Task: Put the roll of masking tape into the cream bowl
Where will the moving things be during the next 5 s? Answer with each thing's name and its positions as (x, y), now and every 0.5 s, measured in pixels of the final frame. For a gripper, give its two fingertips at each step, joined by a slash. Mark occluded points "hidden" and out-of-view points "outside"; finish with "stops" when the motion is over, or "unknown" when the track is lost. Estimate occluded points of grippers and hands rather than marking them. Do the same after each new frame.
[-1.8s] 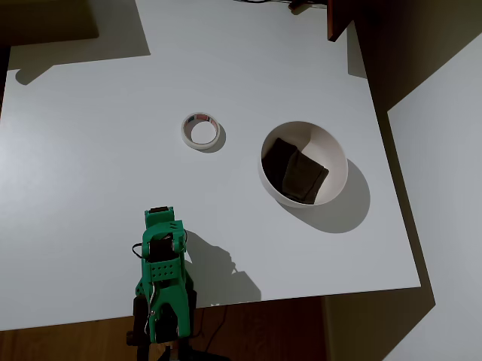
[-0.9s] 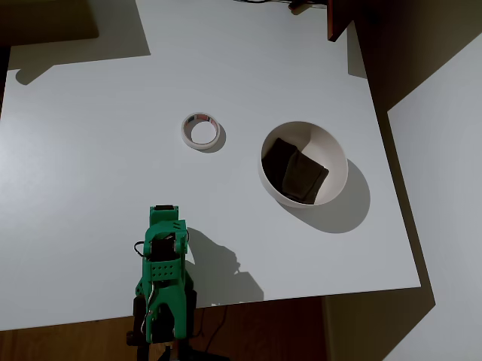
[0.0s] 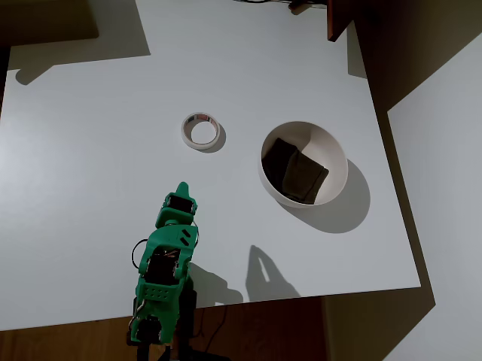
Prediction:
roll of masking tape: (201, 131) (201, 131) (201, 131) (201, 131) (201, 131) (201, 131) (201, 131) (201, 131) (200, 131) (196, 122) (193, 101)
gripper: (185, 182)/(185, 182) (193, 150)/(193, 150) (201, 124)/(201, 124) (209, 132)/(213, 122) (187, 140)/(191, 126) (200, 150)/(205, 136) (197, 150)/(202, 135) (195, 156)/(200, 143) (195, 152)/(196, 149) (189, 146)/(189, 144) (183, 119)/(184, 116)

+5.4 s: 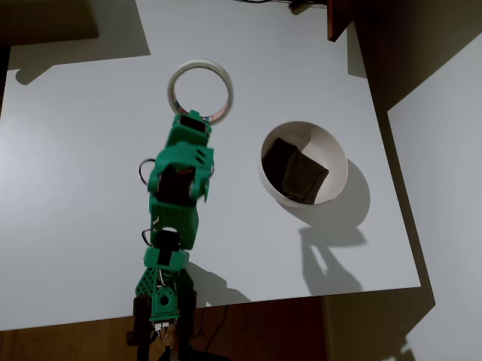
roll of masking tape: (200, 92) (282, 120) (330, 149) (316, 165) (304, 172) stops
gripper: (194, 118)/(195, 115) (270, 139)/(272, 137) (316, 160)/(318, 158) (303, 178)/(305, 176) (299, 179)/(309, 171) (300, 161)/(300, 161) (235, 130)/(235, 130) (162, 149)/(162, 149) (163, 178)/(163, 178) (162, 190)/(162, 190) (159, 198)/(159, 198)

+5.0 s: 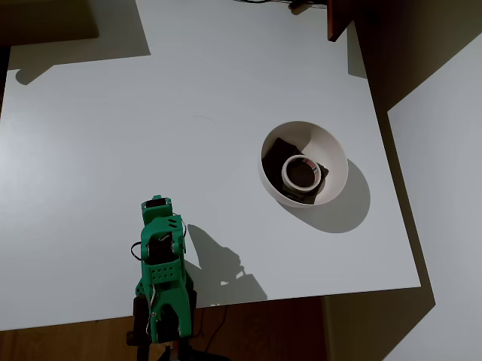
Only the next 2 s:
gripper: (159, 198)/(159, 198) (159, 207)/(159, 207) (160, 215)/(160, 215) stops

